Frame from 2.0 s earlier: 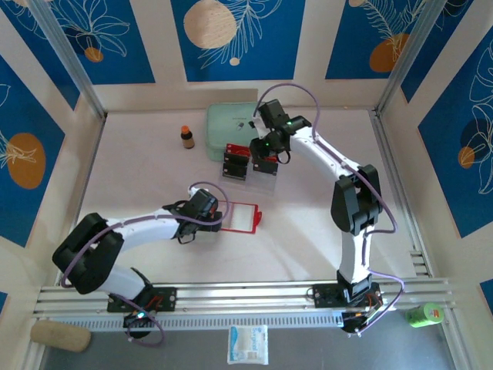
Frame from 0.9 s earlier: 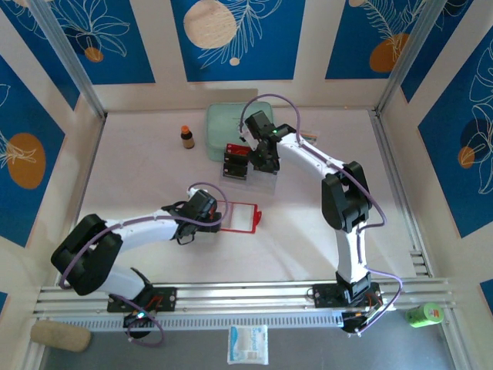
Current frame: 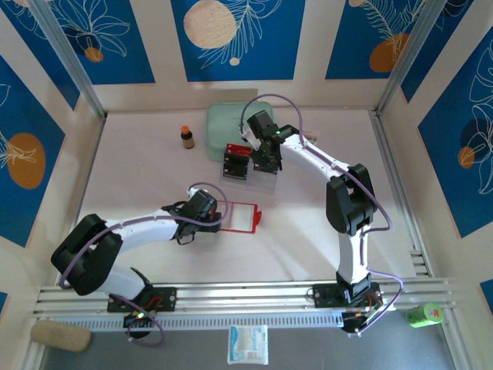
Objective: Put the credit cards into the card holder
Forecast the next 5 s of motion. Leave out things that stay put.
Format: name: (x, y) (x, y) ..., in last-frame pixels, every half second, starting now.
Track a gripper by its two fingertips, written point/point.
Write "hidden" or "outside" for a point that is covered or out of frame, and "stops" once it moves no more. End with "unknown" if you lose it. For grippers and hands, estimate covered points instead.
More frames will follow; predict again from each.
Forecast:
black credit card: (265, 166) (264, 166) (263, 166) (260, 163) (260, 160) (250, 195) (240, 219) (238, 214) (235, 210) stops
robot's left gripper: (187, 217)/(213, 219) (187, 217)/(213, 219) (187, 217)/(213, 219) (187, 217)/(213, 219) (187, 216)/(213, 218) (193, 206)/(220, 209) (190, 210)/(217, 215) (187, 214)/(213, 218) stops
robot's right gripper: (262, 158)/(268, 153) (263, 163)/(267, 159) (263, 160)/(263, 160) (259, 160)/(259, 160) (258, 154)/(258, 154) (257, 188)/(257, 188) (246, 214)/(247, 214) (246, 209)/(246, 209) stops

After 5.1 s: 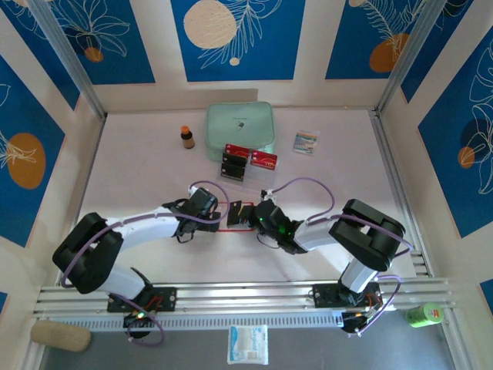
black credit card: (234, 214) (234, 215) (236, 216) (235, 217) (234, 216) (233, 216) (233, 216) (233, 217) (229, 216) (224, 215) (221, 215)
robot's left gripper: (185, 216)/(212, 219) (185, 216)/(211, 219) (185, 216)/(211, 219) (185, 216)/(211, 219) (185, 216)/(211, 219) (184, 216)/(211, 219) (184, 216)/(211, 219) (184, 216)/(211, 219) (184, 216)/(211, 219) (183, 215)/(209, 219) (172, 211)/(199, 212)
robot's right gripper: (243, 210)/(243, 210) (244, 212)/(244, 212) (247, 214)/(247, 214) (245, 214)/(245, 214) (245, 211)/(245, 211) (243, 212)/(243, 212) (243, 213)/(243, 214) (244, 215)/(244, 215) (241, 213)/(241, 214) (228, 210)/(231, 212) (229, 205)/(232, 206)

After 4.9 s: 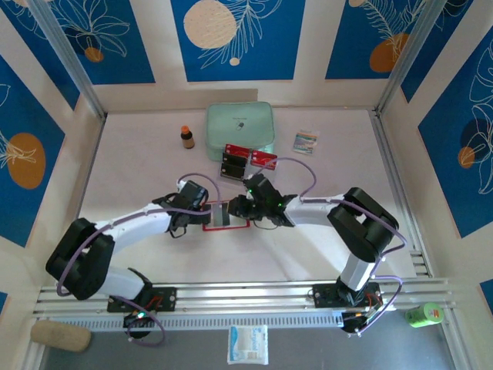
robot's left gripper: (175, 211)/(202, 212) (169, 215)/(196, 215) (171, 214)/(197, 215) (171, 214)/(197, 215) (171, 214)/(198, 215) (175, 205)/(202, 204) (196, 199)/(220, 197) (199, 202)/(222, 199) (200, 204)/(222, 201) (207, 204)/(226, 200) (227, 203)/(244, 199)
robot's right gripper: (230, 208)/(235, 209) (227, 209)/(227, 209) (223, 214)/(224, 214) (221, 212)/(221, 212) (224, 209)/(224, 209) (233, 206)/(236, 206) (246, 210)/(259, 211) (253, 210)/(253, 210) stops

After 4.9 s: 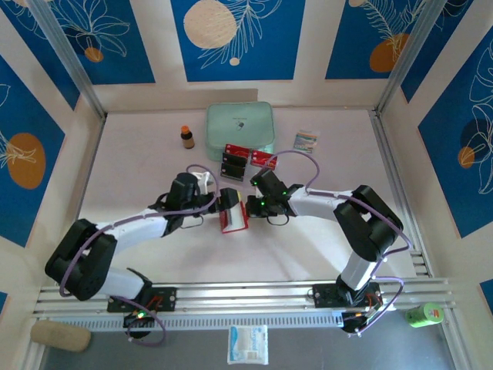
robot's left gripper: (222, 202)/(239, 197) (233, 208)/(250, 204) (233, 214)/(252, 210) (223, 189)/(242, 181) (188, 200)/(209, 188) (191, 209)/(215, 203) (201, 213)/(226, 215) (203, 213)/(227, 215) stops
robot's right gripper: (249, 210)/(249, 210) (258, 209)/(262, 209) (269, 214)/(272, 214) (246, 213)/(247, 213) (216, 209)/(216, 209) (241, 217)/(241, 217) (240, 217)/(241, 217) (240, 217)/(241, 217) (245, 213)/(245, 213) (251, 206)/(254, 206) (249, 208)/(253, 208)

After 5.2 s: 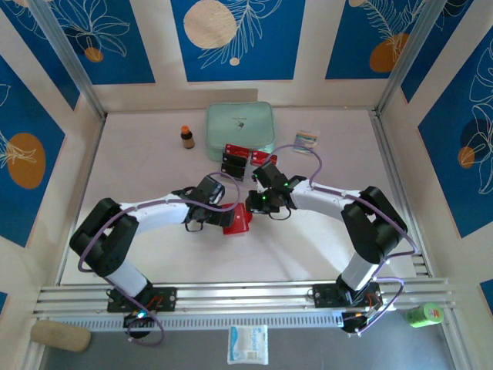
robot's left gripper: (203, 213)/(228, 219) (203, 213)/(228, 219) (203, 213)/(228, 219) (203, 213)/(228, 219) (203, 213)/(228, 218) (203, 213)/(228, 218) (203, 213)/(228, 218) (203, 213)/(228, 219) (202, 213)/(227, 219) (198, 211)/(224, 215) (200, 206)/(225, 209)
robot's right gripper: (249, 208)/(253, 208) (249, 203)/(254, 203) (251, 210)/(255, 210) (251, 209)/(251, 209) (240, 212)/(240, 212) (239, 213)/(239, 214) (239, 215)/(239, 215) stops

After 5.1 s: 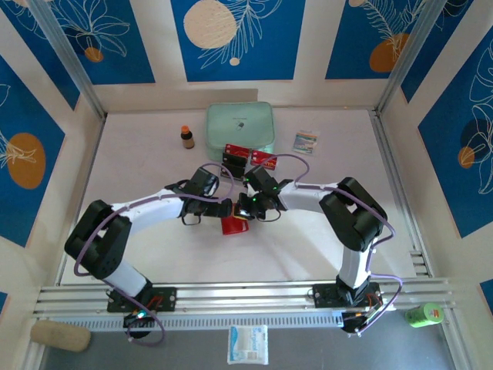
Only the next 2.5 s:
robot's left gripper: (200, 207)/(225, 209) (200, 207)/(225, 210) (201, 201)/(226, 203) (186, 180)/(213, 180) (141, 181)/(170, 182) (141, 182)/(168, 182)
robot's right gripper: (238, 218)/(238, 218) (238, 216)/(238, 216) (235, 211)/(244, 213) (261, 191)/(285, 199) (336, 173)/(361, 187) (321, 181)/(347, 184)

